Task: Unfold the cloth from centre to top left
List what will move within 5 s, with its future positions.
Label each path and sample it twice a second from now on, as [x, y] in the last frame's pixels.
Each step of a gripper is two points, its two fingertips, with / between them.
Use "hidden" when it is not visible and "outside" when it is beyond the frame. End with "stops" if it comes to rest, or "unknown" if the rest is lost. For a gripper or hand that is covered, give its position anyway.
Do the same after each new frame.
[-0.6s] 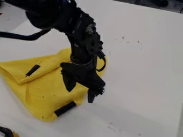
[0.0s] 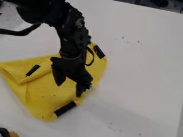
yellow cloth: [54, 80] [54, 80] [54, 80] [54, 80] [53, 80] [53, 80] [53, 78] [53, 76] [53, 73] [53, 71] [53, 71]
black robot gripper: [59, 86]/[78, 97] [44, 71]/[61, 81] [29, 55]/[43, 65] [25, 61]/[39, 70] [30, 66]/[37, 72] [33, 69]/[37, 71] [35, 61]/[38, 63] [37, 50]/[40, 52] [39, 40]/[41, 42] [42, 35]/[44, 37] [43, 32]/[47, 38]

